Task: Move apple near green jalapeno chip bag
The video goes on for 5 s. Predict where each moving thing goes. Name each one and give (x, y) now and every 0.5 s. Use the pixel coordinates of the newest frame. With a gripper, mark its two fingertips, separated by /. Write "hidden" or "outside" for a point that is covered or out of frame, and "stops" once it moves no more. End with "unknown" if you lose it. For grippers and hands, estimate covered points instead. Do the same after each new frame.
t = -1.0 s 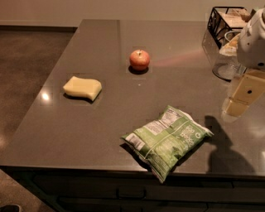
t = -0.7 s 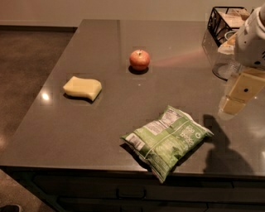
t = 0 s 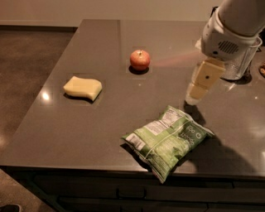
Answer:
red apple: (140, 60) (140, 60) (140, 60) (140, 60) (140, 60) (139, 60) (139, 60) (148, 63) (162, 77) (163, 90) (155, 99)
robot gripper: (191, 102)/(198, 46) (165, 92)/(176, 44) (142, 84)/(154, 43) (139, 80)/(149, 45) (136, 75)/(145, 47) (134, 72)/(141, 50) (137, 69)/(141, 55) (146, 73)/(150, 58) (160, 89)/(165, 72) (161, 103)/(165, 84) (154, 112)/(158, 93)

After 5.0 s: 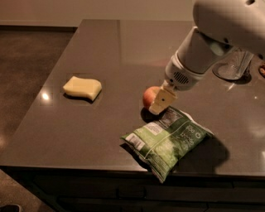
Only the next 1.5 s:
red apple: (155, 99) (150, 101) (149, 102) (148, 102)
robot gripper: (154, 112)/(158, 93) (149, 114)/(153, 95) (147, 115)/(152, 96) (146, 115)/(151, 96)

